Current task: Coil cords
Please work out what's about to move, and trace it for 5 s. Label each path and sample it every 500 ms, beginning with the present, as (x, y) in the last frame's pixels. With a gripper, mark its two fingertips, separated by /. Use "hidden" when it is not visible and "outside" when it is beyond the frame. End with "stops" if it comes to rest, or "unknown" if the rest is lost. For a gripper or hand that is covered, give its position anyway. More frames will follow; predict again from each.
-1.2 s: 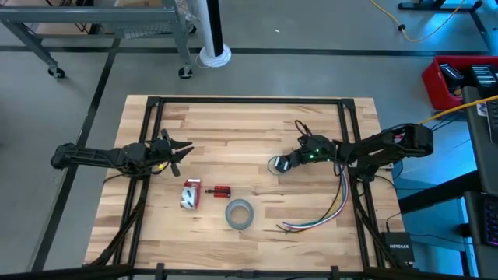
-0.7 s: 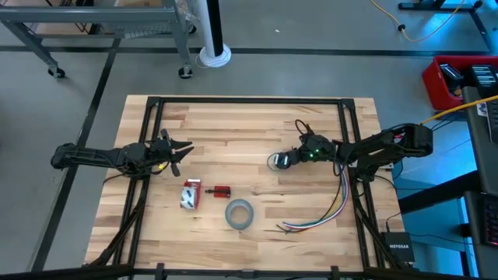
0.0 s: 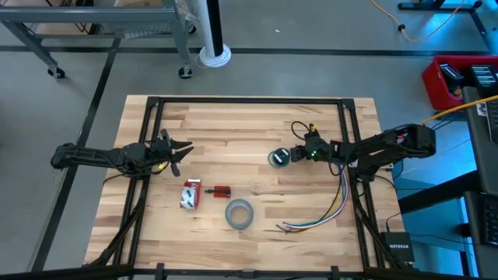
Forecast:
green and white cord: (277, 159) (281, 159) (283, 159) (286, 160) (287, 158) (289, 154) (292, 153) stops
robot's right gripper: (293, 151)/(298, 150) (299, 151)/(303, 150) (305, 154)/(310, 153) (303, 157)/(306, 156) (310, 151)/(314, 151) (308, 157)/(309, 156) stops

